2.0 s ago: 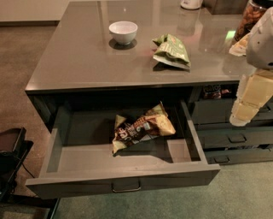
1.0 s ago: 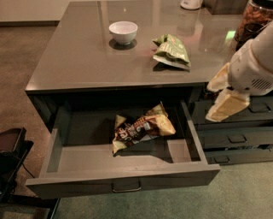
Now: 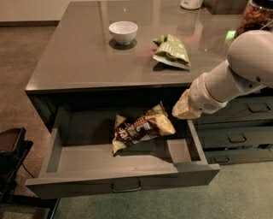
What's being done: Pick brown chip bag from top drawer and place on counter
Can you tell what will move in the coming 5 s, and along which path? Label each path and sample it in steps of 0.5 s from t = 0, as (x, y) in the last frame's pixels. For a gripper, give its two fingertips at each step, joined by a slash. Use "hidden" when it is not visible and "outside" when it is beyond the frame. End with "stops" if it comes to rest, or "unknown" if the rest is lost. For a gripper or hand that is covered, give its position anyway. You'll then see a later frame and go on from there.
robot gripper: (174, 115)/(174, 109) (173, 115)/(173, 110) (167, 117)/(167, 112) (161, 118)/(161, 112) (157, 118)/(155, 110) (153, 130)/(152, 104) (149, 142)/(149, 98) (145, 143)/(145, 99) (143, 145)/(142, 103) (145, 150)/(143, 106) (148, 151)/(145, 109)

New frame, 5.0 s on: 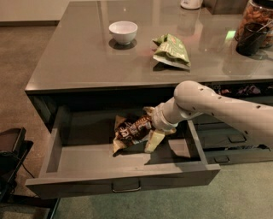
brown chip bag: (143, 129) (142, 129) (142, 130) (142, 131) (142, 130) (147, 130) (154, 124) (155, 106) (157, 88) (154, 66) (151, 63)
robot gripper: (148, 151)/(145, 109) (146, 148)/(144, 110) (146, 141)/(147, 119) (147, 137)/(147, 127) (148, 136)/(148, 127) (152, 135)/(152, 126) (157, 129)/(157, 121) (158, 111)/(158, 102) (159, 92)/(160, 84) (156, 72)/(157, 64) (153, 69)/(154, 61)

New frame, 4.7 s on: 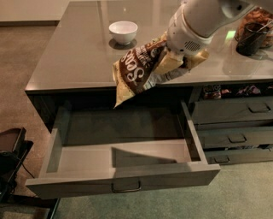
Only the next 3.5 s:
brown chip bag: (154, 66) (149, 62) (140, 58) (129, 54) (124, 52) (122, 52) stops
robot gripper: (156, 72)/(157, 64) (152, 67)/(152, 60) (143, 62)/(144, 55) (133, 58)/(133, 51) (128, 56)/(128, 49) (126, 57)/(126, 49) (123, 57)/(124, 50) (123, 57)/(124, 50)

